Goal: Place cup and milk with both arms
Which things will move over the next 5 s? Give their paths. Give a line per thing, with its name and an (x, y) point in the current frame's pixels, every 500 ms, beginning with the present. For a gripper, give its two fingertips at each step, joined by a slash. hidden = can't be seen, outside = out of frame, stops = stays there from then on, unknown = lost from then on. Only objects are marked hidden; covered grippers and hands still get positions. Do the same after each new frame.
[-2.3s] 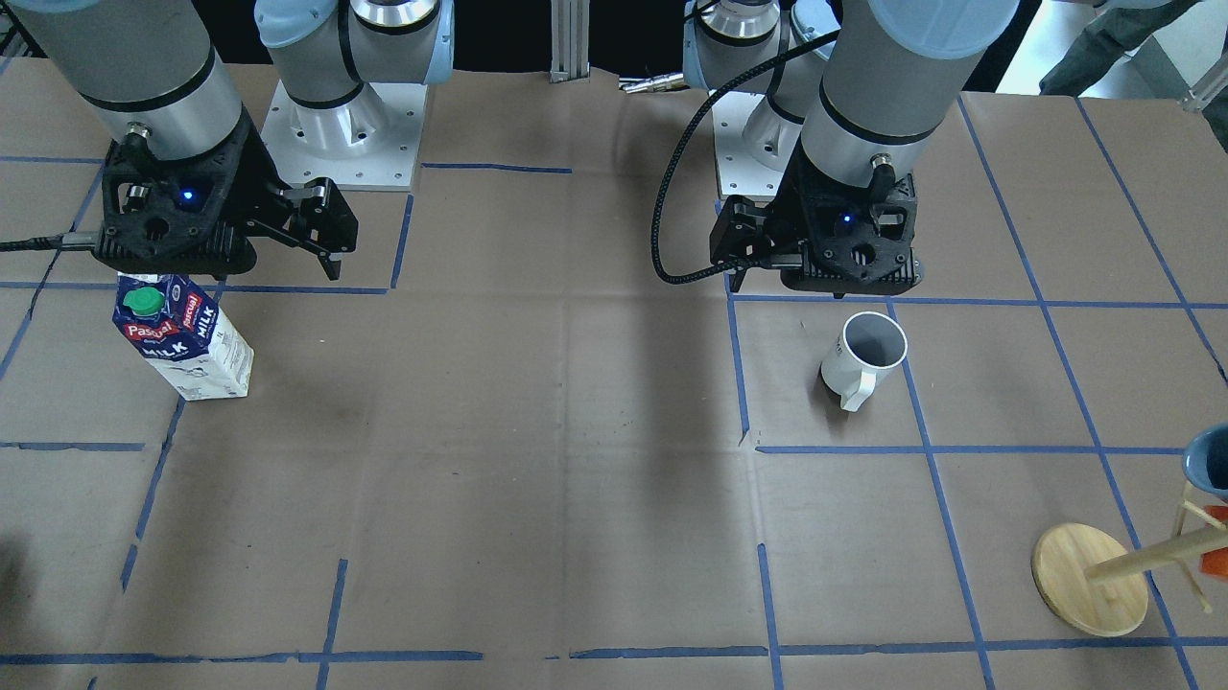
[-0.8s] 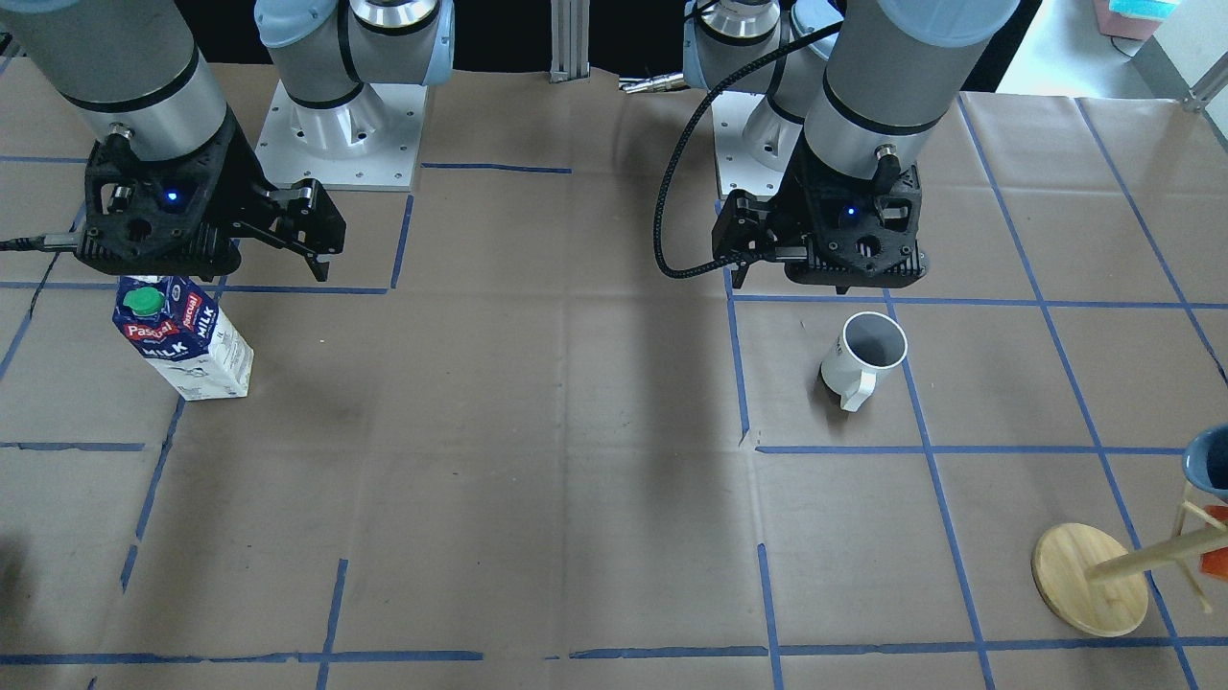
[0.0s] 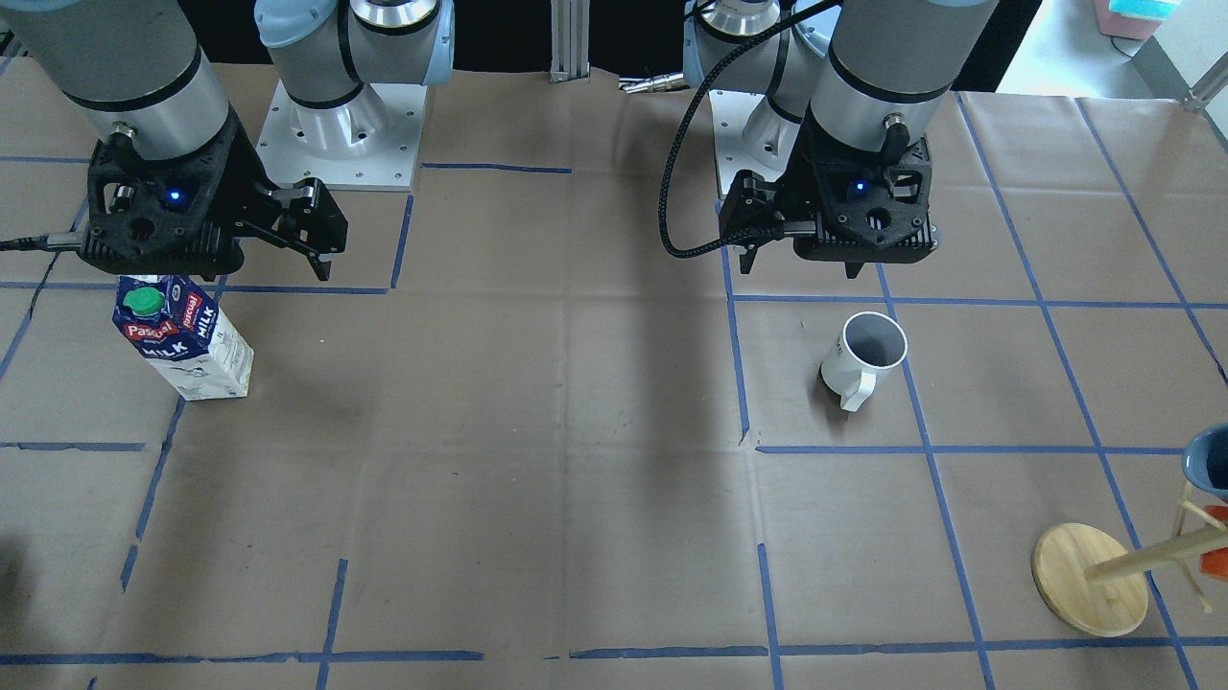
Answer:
white mug: (863, 358) (863, 358) (863, 358) (863, 358) (863, 358) (863, 358) (863, 358) (863, 359) (862, 360) (859, 390) (802, 455)
robot's left gripper: (843, 271)/(748, 266) (861, 273)/(763, 270) (908, 264)/(812, 263) (950, 266)/(865, 266) (963, 281)/(889, 279) (955, 322)/(887, 319) (935, 339)/(870, 336) (929, 351)/(868, 349) (903, 355)/(882, 355) (903, 365)/(900, 366) (852, 437)/(849, 437)

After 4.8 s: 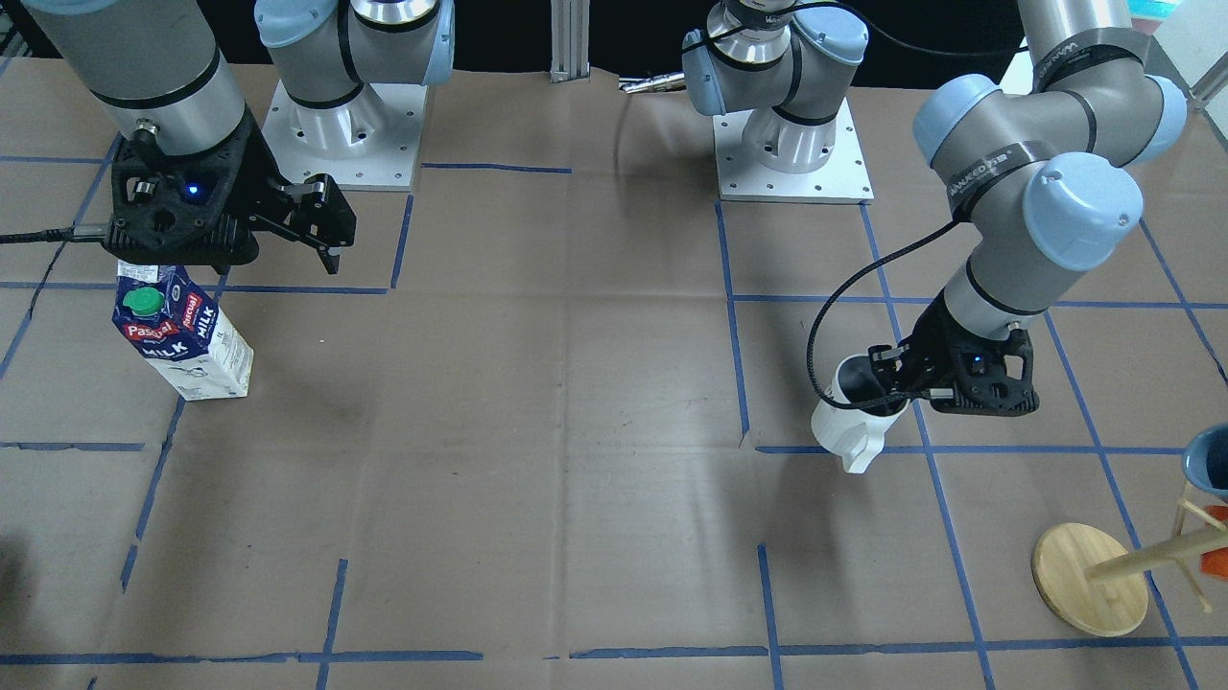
white mug: (858, 410) (726, 516) (657, 563) (632, 568) (608, 573) stops
robot's left gripper: (895, 399)/(892, 399) (769, 504)/(766, 504) (661, 576)/(658, 576) (646, 569)/(643, 569) (648, 564)/(645, 564) (672, 559)/(629, 560) (703, 541)/(619, 542) (728, 504)/(630, 504) (778, 369)/(669, 365) (858, 230)/(759, 231) (858, 230)/(768, 234)
robot's right gripper: (331, 267)/(231, 266) (331, 267)/(230, 266) (332, 268)/(231, 267) (330, 269)/(228, 268) (315, 272)/(213, 271) (251, 276)/(146, 277) (119, 265)/(8, 270) (125, 275)/(23, 282) (146, 294)/(54, 299) (180, 293)/(96, 298) (198, 298)/(118, 301)

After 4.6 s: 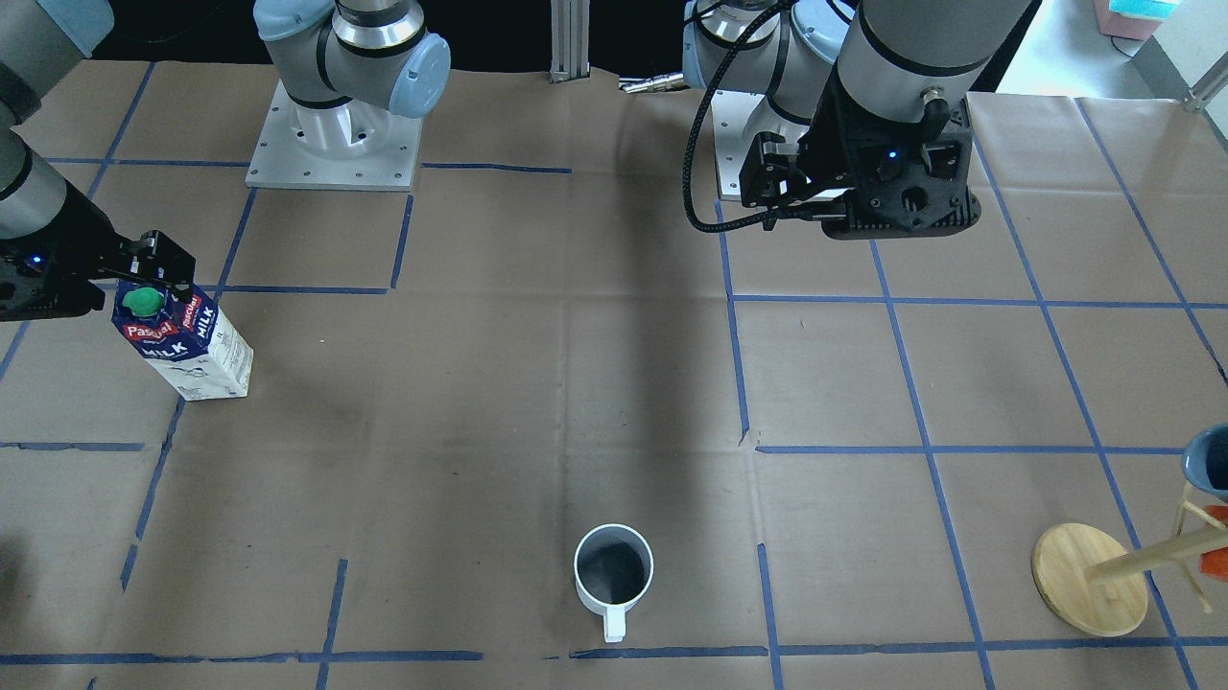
blue and white milk carton with green cap: (184, 335) (182, 335) (180, 335) (178, 338) (176, 343) (175, 348) (303, 437) (396, 500) (473, 549) (502, 556) (515, 557)
robot's left gripper: (869, 215)/(773, 218) (850, 235)/(760, 239) (836, 238)/(747, 239) (834, 228)/(746, 229) stops
robot's right gripper: (188, 296)/(105, 300) (199, 297)/(119, 300) (187, 299)/(142, 301) (155, 282)/(104, 282) (123, 261)/(67, 262) (182, 296)/(123, 297) (320, 390)/(258, 390) (440, 485)/(381, 484) (496, 528)/(439, 524) (521, 546)/(467, 542) (548, 548)/(494, 542)

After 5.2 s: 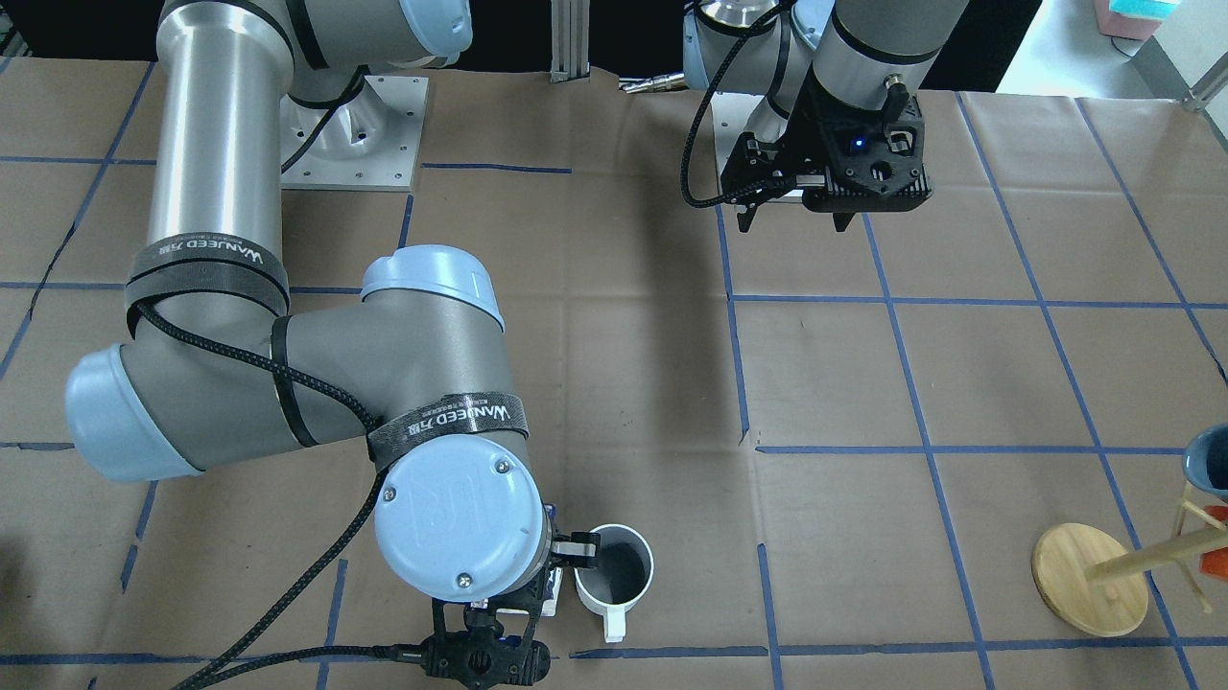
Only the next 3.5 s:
robot's right gripper: (554, 554)/(485, 547) (533, 539)/(432, 528) (423, 444)/(314, 440) (358, 366)/(260, 365) (353, 296)/(274, 294) (344, 249)/(248, 243) (351, 218)/(259, 209) (344, 217)/(253, 204)

